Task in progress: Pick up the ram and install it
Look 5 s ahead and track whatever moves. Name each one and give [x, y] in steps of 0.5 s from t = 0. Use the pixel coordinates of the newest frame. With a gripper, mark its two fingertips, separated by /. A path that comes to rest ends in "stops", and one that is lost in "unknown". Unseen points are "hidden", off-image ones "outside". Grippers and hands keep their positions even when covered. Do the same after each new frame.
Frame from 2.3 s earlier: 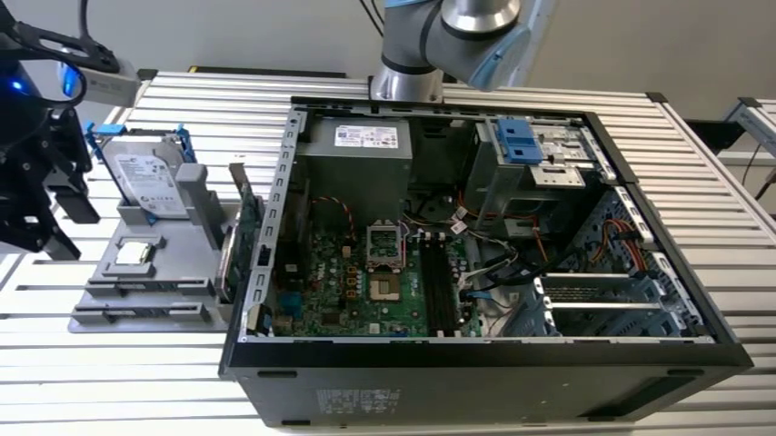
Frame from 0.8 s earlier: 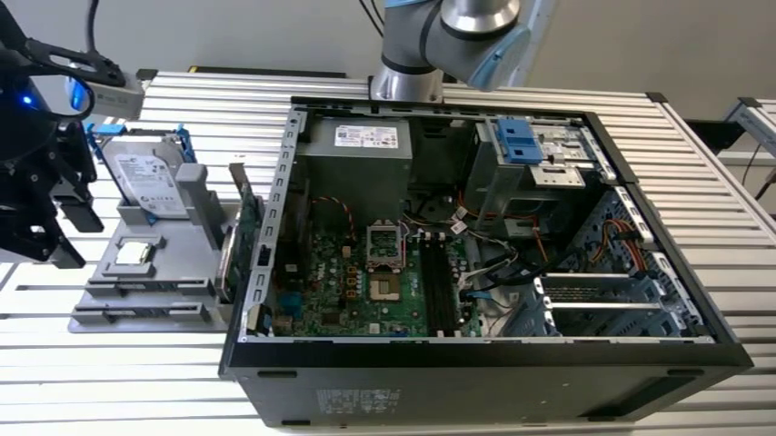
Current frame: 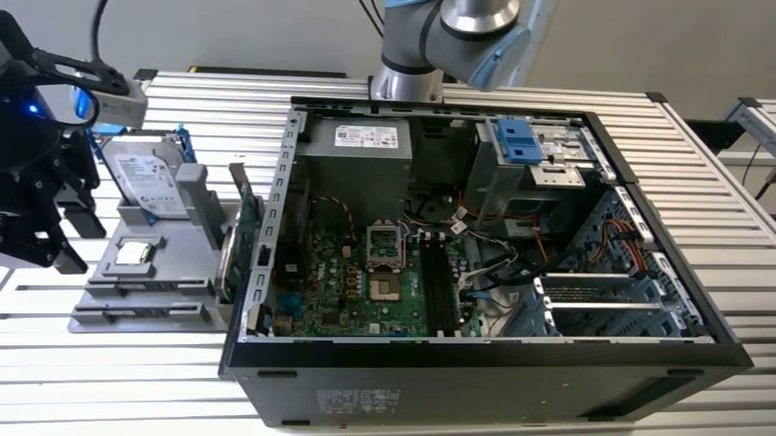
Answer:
gripper: [98, 210]/[59, 284] [99, 214]/[60, 287] [101, 217]/[62, 290] [102, 220]/[63, 293] [103, 224]/[64, 297] [105, 227]/[66, 299] [106, 229]/[68, 302] [109, 232]/[71, 304] [110, 232]/[75, 304] stops

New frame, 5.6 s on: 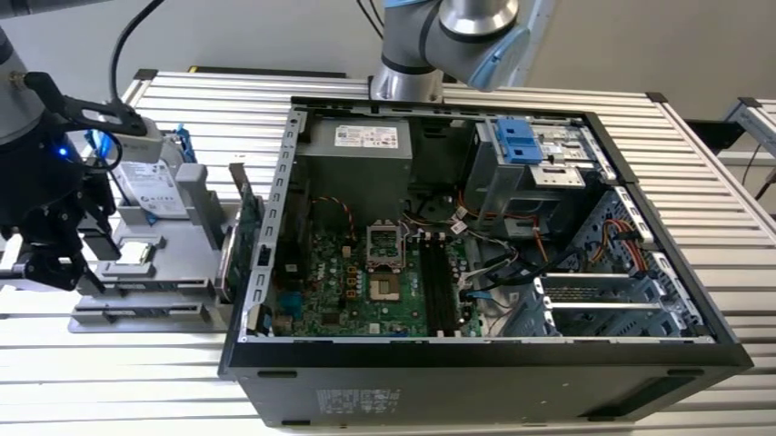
gripper: [113, 234]/[79, 306] [114, 236]/[81, 307] [117, 238]/[84, 310] [119, 241]/[87, 312] [121, 244]/[90, 315] [124, 247]/[93, 318] [127, 252]/[97, 321] [129, 255]/[101, 324] [131, 257]/[105, 325] [134, 257]/[108, 325] [137, 259]/[112, 326]

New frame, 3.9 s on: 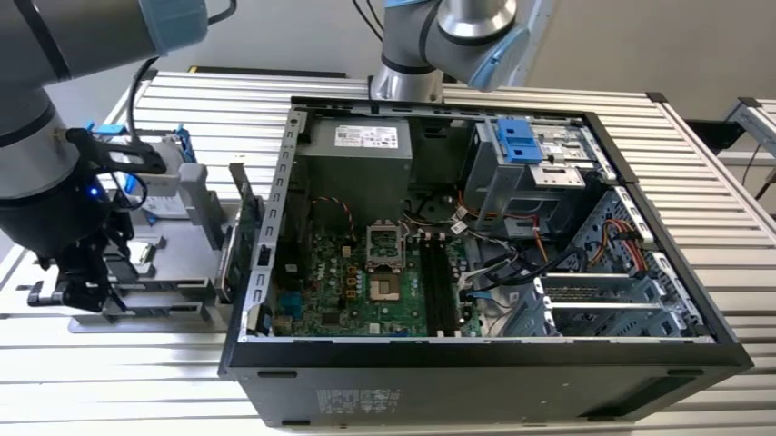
gripper: [131, 257]/[104, 325] [134, 257]/[108, 325] [136, 259]/[111, 326] [139, 262]/[114, 328] [141, 265]/[117, 331] [143, 267]/[119, 333] [144, 270]/[121, 336] [145, 273]/[122, 339] [145, 277]/[122, 343] stops

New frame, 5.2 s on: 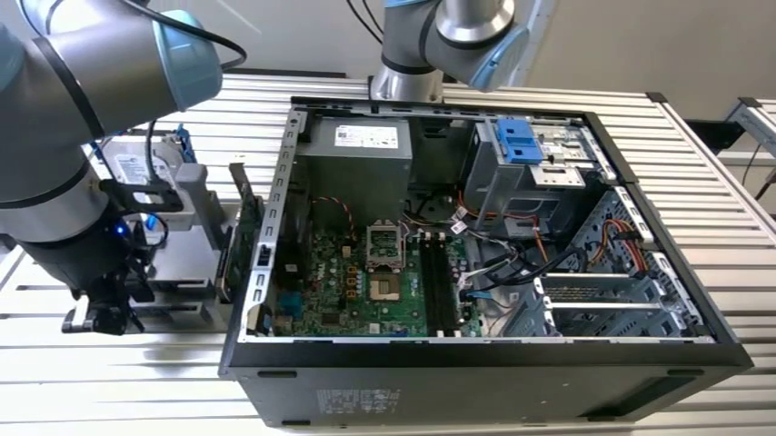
gripper: [147, 280]/[124, 346] [147, 281]/[124, 346] [147, 281]/[124, 346] [147, 281]/[125, 346] [140, 317]/[140, 317] [141, 317]/[141, 317] [141, 317]/[141, 317] [141, 317]/[141, 317] [139, 315]/[139, 315] [136, 312]/[136, 312] [133, 309]/[133, 309]

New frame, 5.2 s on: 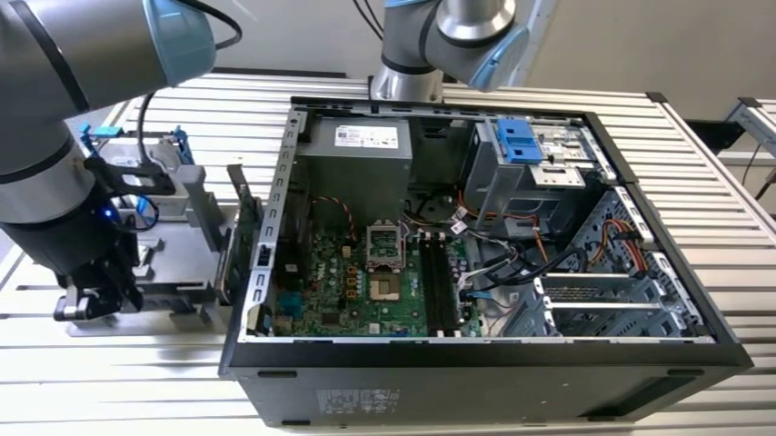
RAM stick: [129, 303] [126, 300] [124, 298] [122, 296] [120, 293] [117, 290] [114, 287] [112, 284] [109, 281] [106, 278] [103, 274]
gripper: [132, 307]/[132, 307] [130, 305]/[130, 305] [128, 303]/[128, 303] [126, 300]/[126, 300] [123, 297]/[123, 297] [121, 294]/[121, 294] [118, 290]/[118, 290] [115, 287]/[115, 287] [112, 284]/[112, 284] [110, 281]/[110, 281] [107, 278]/[107, 278]

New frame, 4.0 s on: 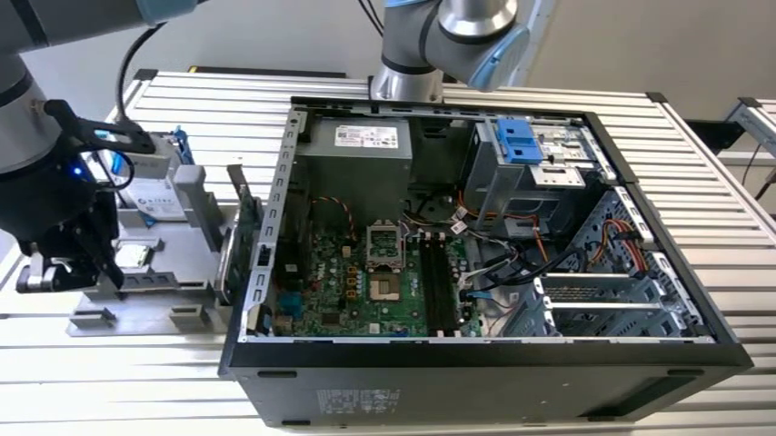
RAM stick: [109, 281] [106, 278] [103, 274] [100, 271] [97, 268] [94, 265] [92, 262] [90, 259] [87, 254] [84, 251] [81, 248]
gripper: [112, 284]/[112, 284] [110, 281]/[110, 281] [107, 278]/[107, 278] [104, 275]/[104, 275] [101, 272]/[101, 272] [98, 268]/[98, 268] [95, 265]/[95, 265] [92, 261]/[92, 261] [89, 257]/[89, 257] [86, 254]/[86, 254] [83, 250]/[83, 250]

